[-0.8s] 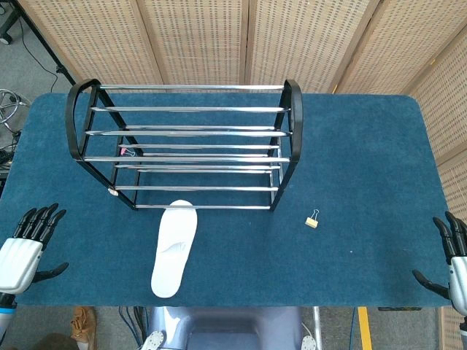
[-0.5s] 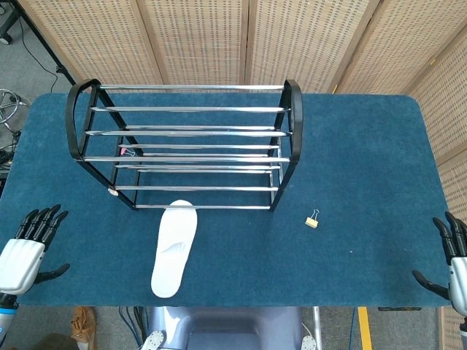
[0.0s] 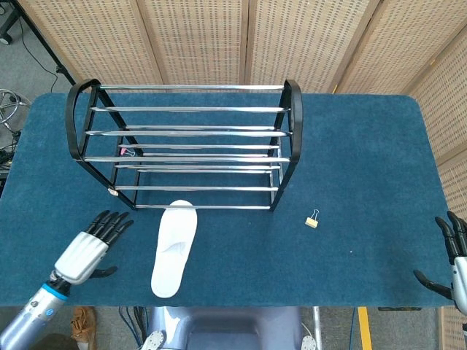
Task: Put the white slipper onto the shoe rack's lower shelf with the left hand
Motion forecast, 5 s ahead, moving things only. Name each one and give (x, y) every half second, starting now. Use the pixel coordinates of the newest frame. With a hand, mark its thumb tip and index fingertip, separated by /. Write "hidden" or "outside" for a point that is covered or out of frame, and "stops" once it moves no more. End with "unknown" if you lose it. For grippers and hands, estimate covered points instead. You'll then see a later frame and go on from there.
white slipper: (174, 248) (174, 248) (174, 248) (176, 248) (177, 250) (177, 254) (180, 262) (176, 261) (180, 239) (181, 223) (180, 212)
left robot hand: (117, 268)/(133, 222) (156, 256)/(175, 215) (178, 249)/(196, 217) (183, 244)/(195, 227) (184, 243)/(192, 234) (183, 245)/(188, 241) (182, 254)/(187, 250) (177, 253)/(182, 250) (182, 233)/(188, 230) (185, 214)/(191, 211) (188, 201)/(193, 197)

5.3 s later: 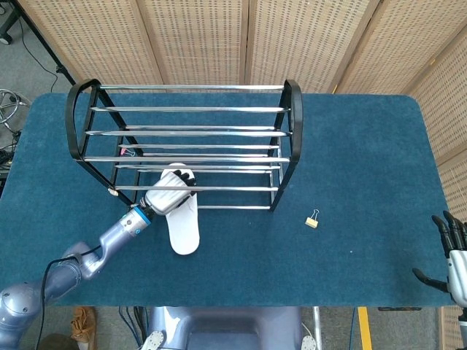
white slipper: (181, 209) (183, 202) (184, 195) (184, 191) stops
left robot hand: (189, 196)/(194, 192) (190, 191)/(198, 185) (191, 185)/(199, 179) (190, 182)/(201, 174) (190, 182)/(204, 168) (190, 190)/(206, 174) (199, 203)/(216, 187) (210, 226)/(228, 211) (202, 265)/(223, 248) (147, 278)/(167, 256) (72, 265)/(73, 211)

